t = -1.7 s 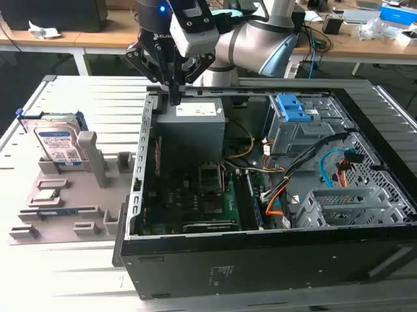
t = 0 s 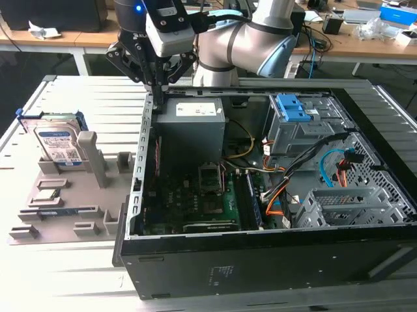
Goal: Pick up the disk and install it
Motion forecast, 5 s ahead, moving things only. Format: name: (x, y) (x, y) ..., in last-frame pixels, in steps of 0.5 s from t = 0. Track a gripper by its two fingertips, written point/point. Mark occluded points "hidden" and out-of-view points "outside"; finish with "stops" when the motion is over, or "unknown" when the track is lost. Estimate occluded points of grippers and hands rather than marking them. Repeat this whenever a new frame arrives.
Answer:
black two-finger gripper: (156, 105)/(162, 105) (151, 105)/(157, 105) (146, 105)/(152, 105) (141, 105)/(147, 105) (134, 105)/(140, 105) (127, 105)/(133, 105) (120, 105)/(126, 105) (112, 105)/(118, 105) (104, 105)/(109, 105) (95, 105)/(101, 105) (87, 105)/(93, 105)

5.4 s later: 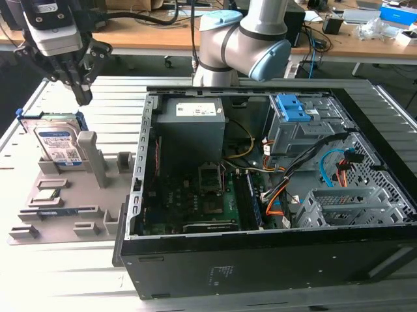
black two-finger gripper: (81, 105)/(87, 105) (75, 105)/(81, 105) (71, 105)/(77, 105) (67, 105)/(72, 105) (61, 105)/(67, 105) (53, 105)/(59, 105) (45, 105)/(51, 105) (36, 105)/(42, 104) (27, 105)/(33, 104) (17, 105)/(23, 104) (6, 105)/(12, 105)

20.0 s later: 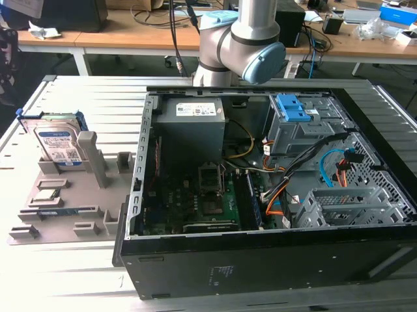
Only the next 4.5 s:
black two-finger gripper: (12, 106)/(14, 103) (12, 106)/(14, 103) (11, 106)/(14, 102) (8, 108)/(16, 100) (2, 111)/(19, 95) (1, 111)/(21, 93) (8, 103)/(26, 85) (16, 94)/(31, 77) (21, 88)/(36, 73) (24, 85)/(38, 70)

